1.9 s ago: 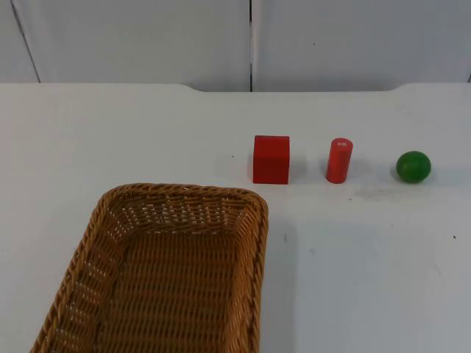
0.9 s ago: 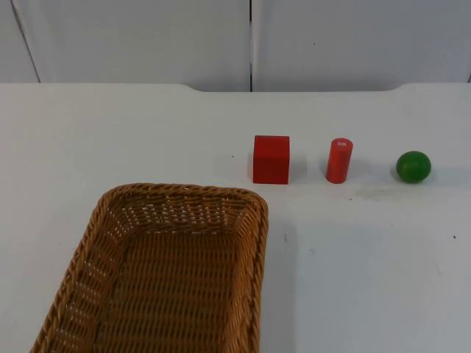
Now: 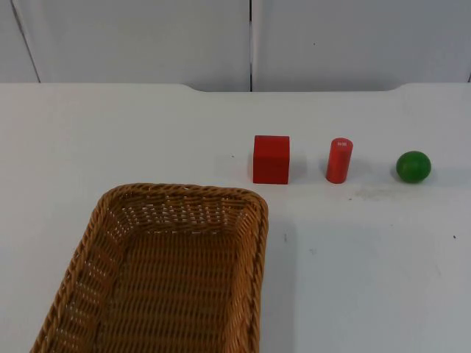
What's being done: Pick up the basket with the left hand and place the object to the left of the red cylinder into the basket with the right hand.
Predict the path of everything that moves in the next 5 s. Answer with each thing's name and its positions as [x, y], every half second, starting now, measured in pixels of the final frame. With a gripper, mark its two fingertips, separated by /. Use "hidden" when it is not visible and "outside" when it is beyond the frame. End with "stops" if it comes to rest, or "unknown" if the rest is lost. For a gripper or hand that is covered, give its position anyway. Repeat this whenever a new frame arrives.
brown wicker basket: [156, 296] [156, 296] [156, 296] [156, 296] [156, 296] [156, 296] [156, 296] [156, 296] [156, 296] [154, 296] [141, 296]
left gripper: outside outside outside outside outside [60, 229]/[50, 234] [93, 264]/[15, 265] [114, 297]/[22, 293] [118, 306]/[28, 302] [112, 309]/[35, 304] [86, 304]/[63, 299]

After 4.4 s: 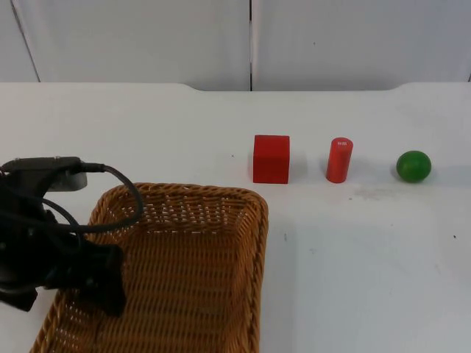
brown wicker basket: [156, 296] [144, 296] [144, 297] [147, 275] [138, 252] [121, 243] [120, 241] stops
left gripper: [118, 310]/[29, 304] [91, 305]/[57, 300] [87, 299]/[64, 294] [95, 260]/[71, 254] [88, 226]/[64, 218] [67, 214]/[45, 206] [66, 211]/[44, 204] stops
right gripper: outside outside outside outside outside outside outside outside outside [405, 62]/[402, 54] [371, 98]/[371, 85]

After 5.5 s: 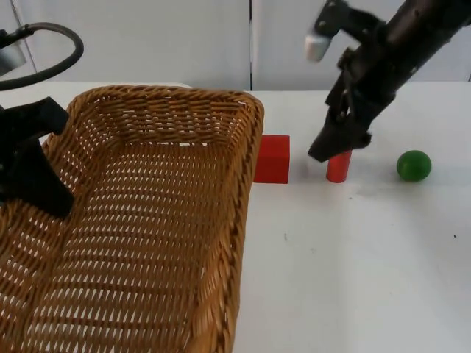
red cube: [272, 160] [272, 160] [272, 160] [272, 160] [274, 145] [288, 94] [310, 21] hidden hidden [214, 20] [187, 73]
right gripper: [315, 157]/[321, 138] [298, 169]/[304, 140] [281, 180]/[287, 142] [268, 189]/[274, 144] [274, 163]/[278, 133] [289, 106]/[291, 83] [311, 31]/[311, 9] outside outside outside [186, 93]/[196, 59]

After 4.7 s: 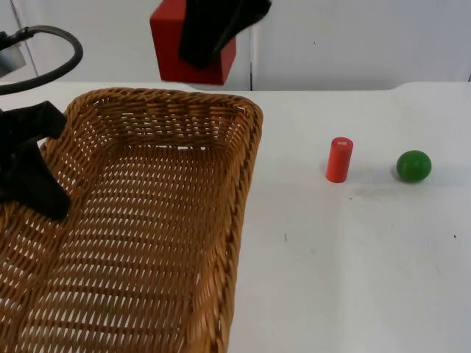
brown wicker basket: [115, 242] [115, 242] [115, 242] [115, 242] [113, 246] [113, 246] [112, 243] [111, 239] [115, 232] [118, 221] [116, 223]
red cube: [193, 40] [183, 95] [172, 132] [168, 163] [176, 181] [176, 181] [175, 179] [173, 177] [174, 176] [171, 178] [167, 185]
left gripper: [64, 212]/[42, 204] [64, 212]/[42, 204] [64, 212]/[42, 204] [64, 212]/[42, 204] [63, 214]/[40, 207] [63, 214]/[40, 207] [62, 212]/[40, 205] [61, 209]/[39, 202] [67, 206]/[45, 200] [76, 204]/[52, 198] [78, 209]/[53, 204]
right gripper: [193, 60]/[201, 26] [182, 115]/[193, 81] [169, 152]/[181, 117] [163, 181]/[176, 143] [169, 96]/[188, 63] outside outside outside outside outside outside

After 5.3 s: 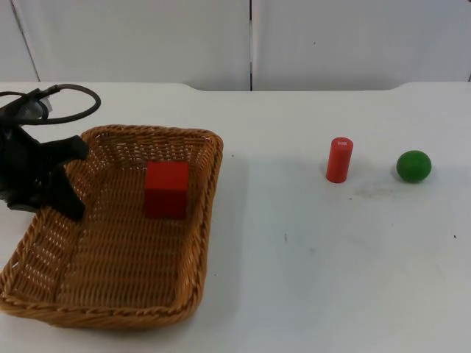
left gripper: [80, 215]/[54, 210] [80, 194]/[39, 199] [81, 174]/[23, 188] [46, 106]/[4, 119] [28, 86]/[0, 100] outside outside outside outside outside outside
right gripper: outside outside outside outside outside outside outside outside outside [402, 185]/[392, 165] [428, 160]/[417, 136]

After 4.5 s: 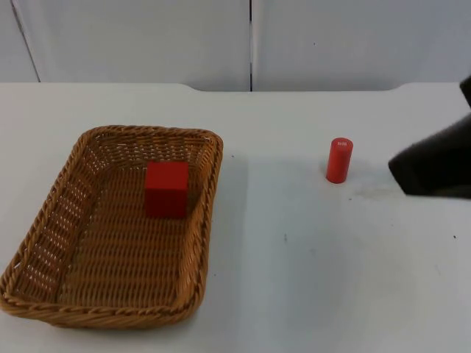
right gripper: [402, 185]/[392, 165] [428, 160]/[417, 136] [443, 144]/[433, 119] outside outside outside outside outside outside outside outside

